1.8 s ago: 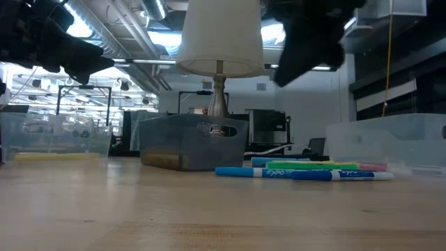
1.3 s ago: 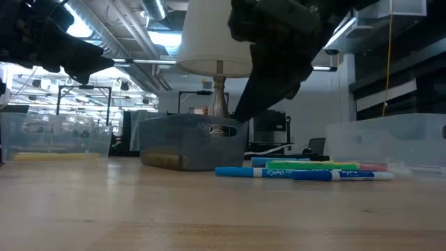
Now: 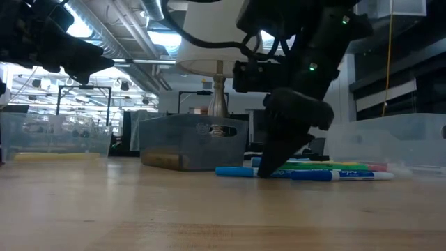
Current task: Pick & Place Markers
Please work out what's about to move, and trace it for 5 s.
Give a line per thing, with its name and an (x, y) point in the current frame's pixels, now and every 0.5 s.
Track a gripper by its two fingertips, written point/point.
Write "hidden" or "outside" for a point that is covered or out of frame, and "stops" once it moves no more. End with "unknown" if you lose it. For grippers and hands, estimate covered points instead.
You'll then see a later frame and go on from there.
light blue Expo marker: (275, 173) (267, 172) (259, 171) (252, 169) (229, 124) (272, 103) (298, 81) (323, 64) (348, 47) (363, 31) (365, 36)
robot's right gripper: (259, 171)/(260, 165) (254, 171)/(254, 168) (252, 170)/(252, 169) (234, 161)/(234, 161) (210, 115)/(210, 116) (249, 98)/(248, 99) (278, 79)/(278, 80) (293, 56)/(292, 56) (327, 51)/(327, 52) (341, 34)/(341, 35) (345, 41)/(345, 41)

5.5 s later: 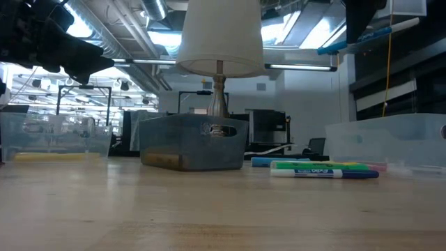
light blue Expo marker: (368, 37) (380, 47) (405, 79) (403, 106) (401, 120) (398, 128) (398, 134) (399, 158) (399, 163) stops
dark blue Expo marker: hidden hidden (444, 192) (415, 187) (389, 184) (374, 181) (370, 181) (374, 181) stops
robot's right gripper: (348, 41)/(348, 41) (356, 51)/(358, 51) (384, 79)/(385, 79) (379, 107)/(380, 107) (374, 123)/(376, 123) (368, 127)/(372, 126) (366, 126)/(371, 126) (359, 126)/(367, 126) (334, 99)/(341, 101) (281, 61)/(285, 67) (230, 37)/(232, 47)

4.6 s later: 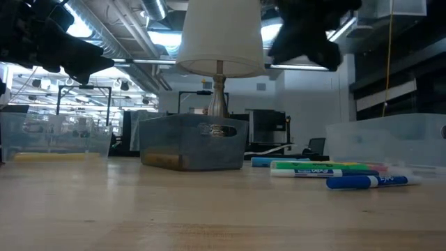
robot's right gripper: (269, 54)/(273, 60) (225, 34)/(226, 45) (244, 18)/(239, 37) (261, 39)/(251, 63) (255, 144)/(248, 152) (396, 11)/(341, 56) outside outside outside/(396, 227) outside/(317, 221) (336, 221)/(283, 205)

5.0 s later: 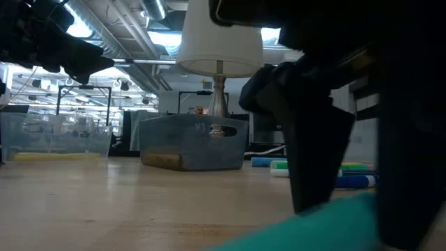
teal highlighter: (300, 238) (175, 229) (79, 212) (45, 196) (30, 190) (27, 190) (29, 179) (44, 149) (58, 118) (99, 59) (143, 13)
robot's right gripper: (341, 223)/(285, 206) (259, 200)/(229, 183) (207, 151)/(176, 136) (71, 102)/(59, 90) (15, 185)/(12, 160) (20, 197)/(21, 190) (18, 193)/(28, 190) (7, 189)/(19, 187) (59, 116)/(68, 118) (106, 58)/(111, 62) (165, 8)/(167, 14)

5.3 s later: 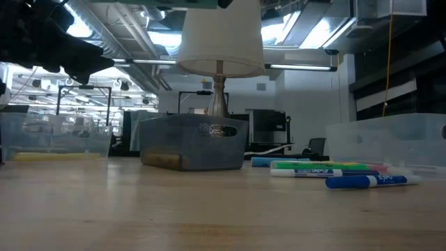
teal highlighter: (153, 1) (177, 18) (193, 37) (208, 46) (210, 62) (212, 78) (210, 93) (208, 107) (210, 122) (211, 127) (210, 154)
robot's right gripper: outside/(163, 1) (176, 12)/(180, 15) (191, 35)/(195, 37) (208, 45)/(212, 45) (212, 54)/(215, 55) (213, 76)/(217, 78) (206, 82)/(210, 85) (202, 101)/(206, 104) (205, 114)/(210, 117) (206, 120)/(212, 122) (205, 119)/(213, 123)

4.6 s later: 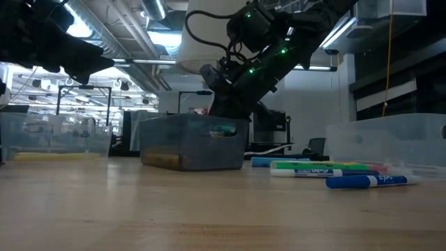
teal highlighter: (211, 128) (210, 160) stops
robot's right gripper: (206, 120)/(212, 123) (204, 118)/(213, 122) (197, 93)/(203, 96) (229, 97)/(230, 97) (261, 120)/(259, 117) (271, 134)/(270, 130) (271, 150)/(269, 143) (270, 154)/(267, 148) (273, 171)/(271, 166) (274, 173)/(273, 172) (272, 166)/(272, 165)

